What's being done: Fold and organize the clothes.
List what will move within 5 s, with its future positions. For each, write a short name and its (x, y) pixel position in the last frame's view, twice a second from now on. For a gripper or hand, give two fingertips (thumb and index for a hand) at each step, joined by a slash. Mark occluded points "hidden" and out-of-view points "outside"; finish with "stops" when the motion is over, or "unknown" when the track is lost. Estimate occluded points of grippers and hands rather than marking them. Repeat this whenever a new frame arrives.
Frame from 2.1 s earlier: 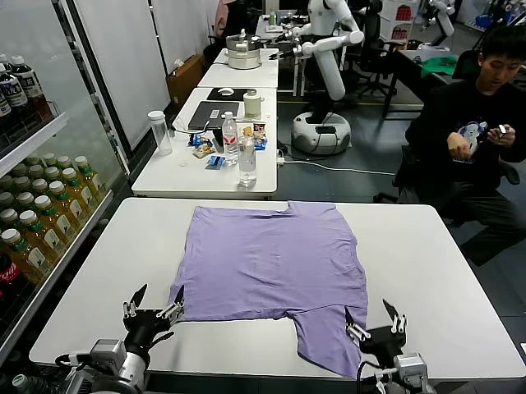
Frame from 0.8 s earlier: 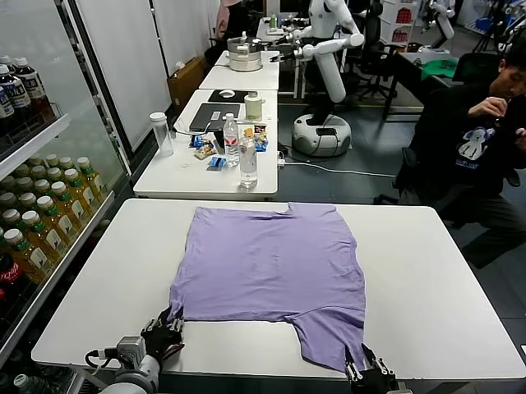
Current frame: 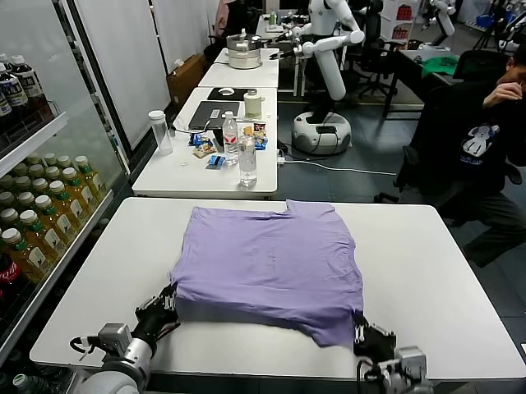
purple T-shirt: (272, 267) (270, 250) (269, 248) (269, 248) (269, 248) (269, 248) (271, 248) (275, 252) (278, 266) (280, 283) (281, 291)
human hand on the left: (518, 97)/(522, 90) (518, 80)/(521, 72) (511, 70)/(520, 61) (510, 84)/(515, 82) (452, 172)/(456, 176) (484, 181)/(485, 188) (494, 181)/(495, 188) (510, 175)/(511, 184) outside outside outside
human hand on the right: outside outside outside outside (487, 172)/(492, 184) (505, 173)/(508, 185) outside (513, 177)/(518, 193) (520, 140)/(520, 146) outside (505, 205)/(509, 223)
robot's left gripper: (173, 284)/(176, 284) (176, 267)/(179, 267) (180, 262)/(185, 262) (168, 264)/(192, 264) (167, 275)/(197, 274) (172, 272)/(197, 271) (182, 273)/(190, 273) (186, 277)/(191, 277) (183, 297)/(187, 297) (177, 317)/(180, 317) (159, 303)/(181, 304)
robot's right gripper: (355, 298)/(353, 299) (353, 257)/(350, 258) (346, 252)/(339, 254) (367, 259)/(341, 265) (373, 273)/(343, 278) (363, 282)/(343, 284) (355, 285)/(352, 285) (360, 288)/(358, 288) (370, 303)/(367, 304) (380, 324)/(373, 326) (397, 303)/(367, 307)

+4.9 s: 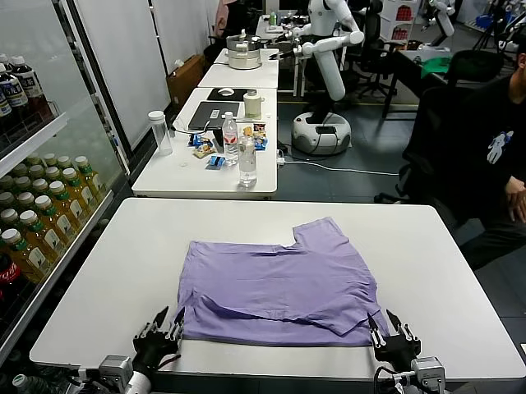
purple T-shirt: (281, 291) (281, 291) (281, 291) (281, 291) (281, 291) (281, 291) (281, 290) (281, 290) (283, 290) (286, 297) (286, 303)
human hand on the left: outside (489, 220)/(483, 227) (503, 222)/(496, 232) outside outside outside outside outside outside outside outside
human hand on the right: (508, 201)/(513, 220) (493, 218)/(494, 236) (509, 213)/(513, 222) (518, 213)/(522, 221) outside outside outside outside outside outside outside
robot's left gripper: (164, 309)/(182, 310) (146, 279)/(181, 280) (156, 254)/(188, 254) (172, 242)/(201, 243) (181, 244)/(209, 245) (183, 248)/(209, 248) (194, 252)/(204, 252) (197, 250)/(199, 250) (195, 250)/(197, 250) (193, 272)/(195, 272) (190, 285)/(198, 286)
robot's right gripper: (394, 309)/(368, 313) (397, 272)/(360, 277) (380, 246)/(347, 250) (362, 231)/(334, 235) (350, 224)/(324, 226) (346, 230)/(322, 230) (335, 235)/(325, 235) (331, 232)/(329, 232) (348, 218)/(346, 218) (361, 243)/(358, 243) (366, 261)/(358, 262)

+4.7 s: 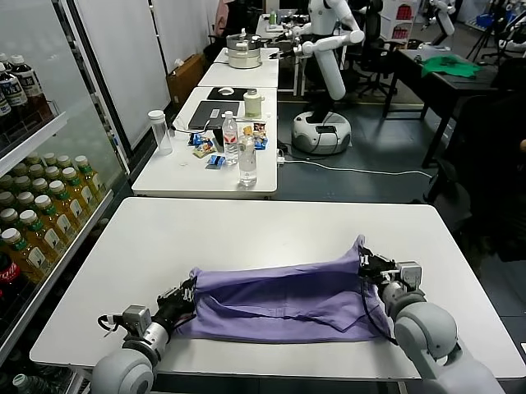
purple T-shirt: (287, 302) (285, 304) (283, 306) (282, 306) (252, 304) (196, 297) (183, 292) (202, 292) (213, 293) stops
robot's left gripper: (193, 280)/(196, 280) (183, 284)/(199, 286) (165, 292)/(198, 291) (178, 301)/(193, 299) (165, 300)/(167, 299) (80, 272)/(83, 272) (118, 246)/(120, 245) (186, 247)/(188, 246) (232, 260)/(240, 257) (208, 263)/(232, 255) (159, 278)/(191, 274)
robot's right gripper: (363, 253)/(360, 253) (372, 264)/(356, 265) (381, 269)/(348, 273) (380, 270)/(348, 275) (384, 269)/(351, 273) (385, 265)/(351, 270) (390, 263)/(356, 268) (393, 260)/(359, 265) (392, 257)/(359, 262) (388, 256)/(355, 260) (388, 255)/(355, 259)

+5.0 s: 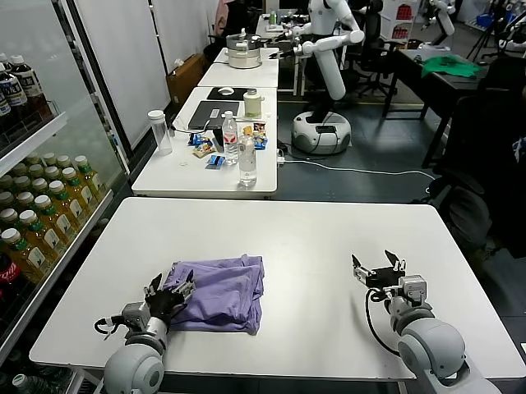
purple T-shirt: (214, 295) (200, 290) (187, 285) (178, 280) (190, 271) (202, 262) (214, 259) (225, 266) (226, 265) (228, 263) (239, 259)
robot's left gripper: (159, 278)/(191, 274) (161, 286)/(180, 285) (169, 281)/(171, 281) (124, 257)/(126, 256) (93, 212)/(95, 211) (199, 229)/(201, 229) (246, 233)/(256, 234) (197, 236)/(227, 236) (141, 243)/(174, 238) (128, 246)/(162, 241) (128, 248)/(162, 243)
robot's right gripper: (388, 255)/(355, 259) (388, 252)/(355, 257) (390, 253)/(356, 257) (385, 252)/(353, 256) (384, 252)/(351, 256) (390, 252)/(356, 256) (386, 250)/(353, 254) (351, 252)/(319, 258) (299, 258)/(270, 264) (281, 265)/(260, 270) (290, 255)/(286, 256)

